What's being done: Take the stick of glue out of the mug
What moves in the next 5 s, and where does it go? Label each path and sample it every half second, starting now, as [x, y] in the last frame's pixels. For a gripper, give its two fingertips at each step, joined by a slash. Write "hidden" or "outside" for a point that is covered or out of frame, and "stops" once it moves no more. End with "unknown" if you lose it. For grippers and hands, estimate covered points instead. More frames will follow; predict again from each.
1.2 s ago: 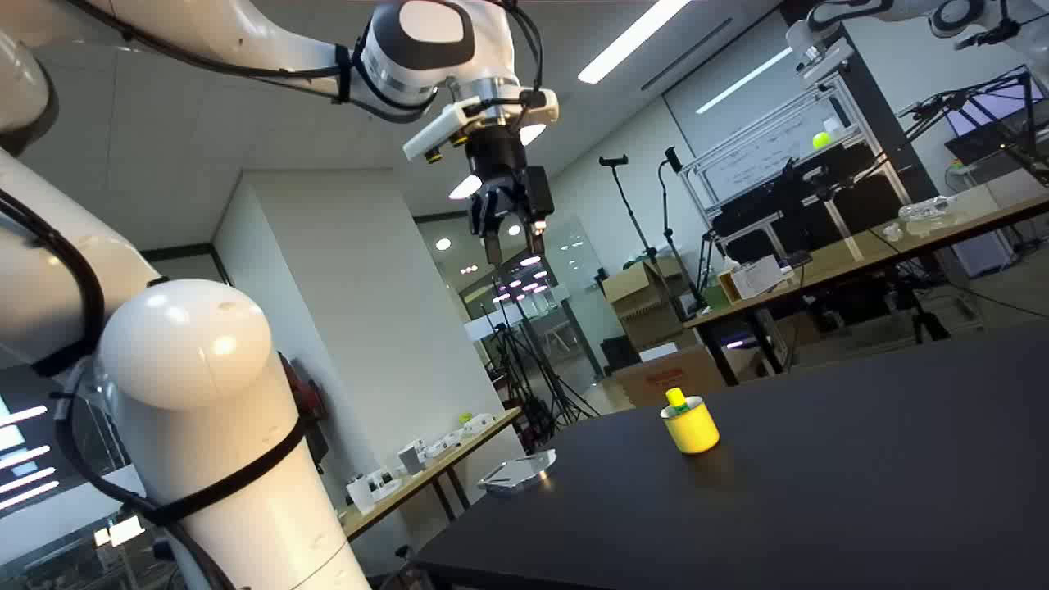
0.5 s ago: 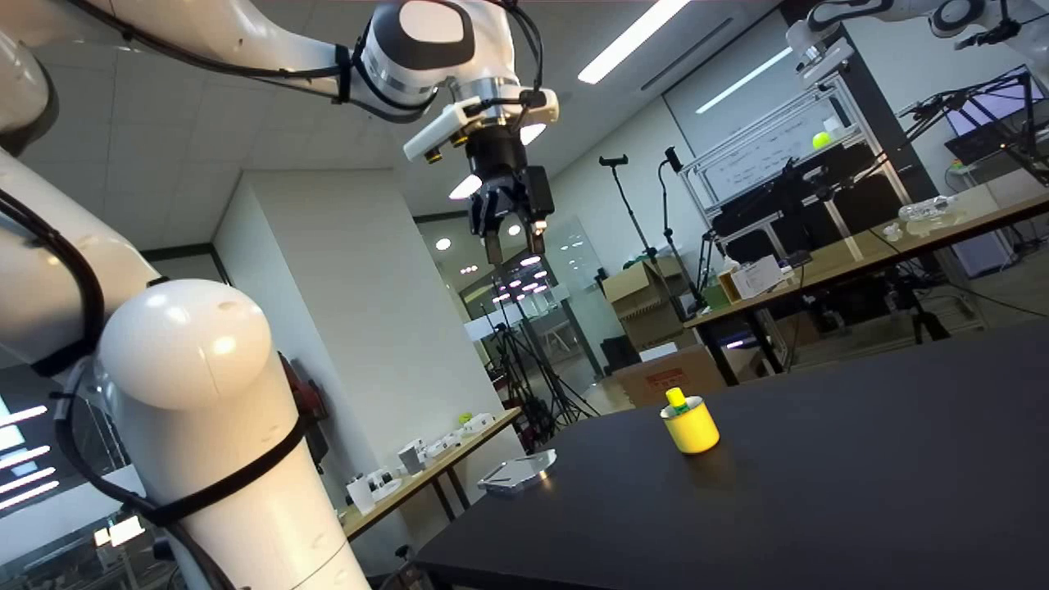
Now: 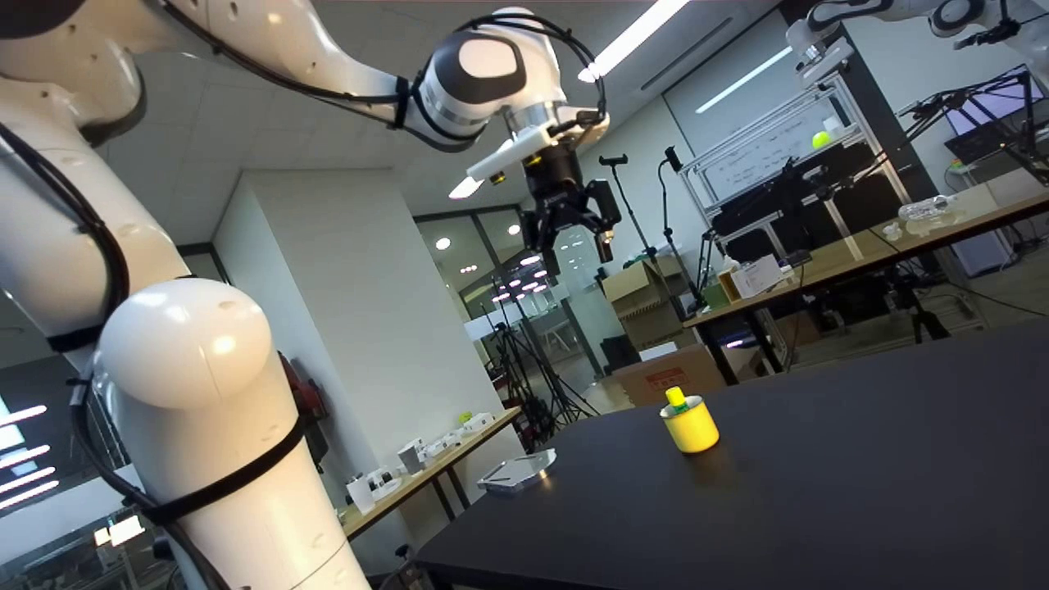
green and yellow glue stick: [687, 418] [687, 418] [687, 418] [687, 418] [687, 418] [687, 418] [687, 418] [687, 417] [687, 403] [683, 346] [730, 347]
gripper: [608, 261]/[560, 275] [644, 276]/[598, 296] [646, 277]/[601, 297] [653, 277]/[609, 298] [655, 294]/[617, 313] [657, 333]/[621, 350] [679, 367]/[641, 382] [685, 394]/[660, 402] [687, 385]/[674, 390] [675, 318]/[662, 324] [724, 308]/[708, 314]

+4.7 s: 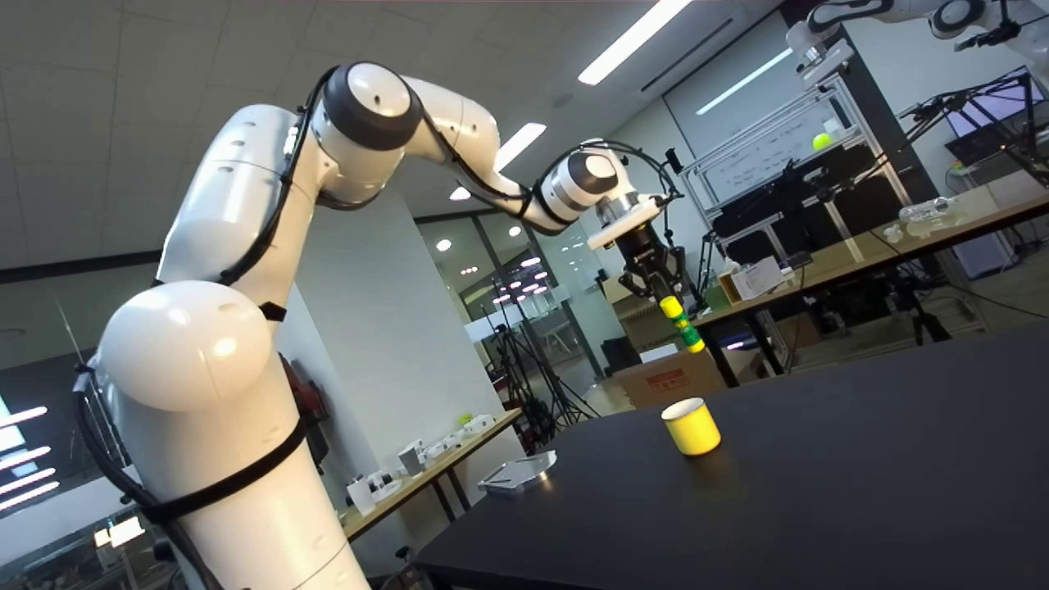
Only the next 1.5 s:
green and yellow glue stick: [682, 325] [753, 362] [811, 462] [819, 490]
gripper: [681, 302]/[667, 309] [755, 331]/[736, 337] [818, 427]/[793, 429] [828, 459]/[801, 459]

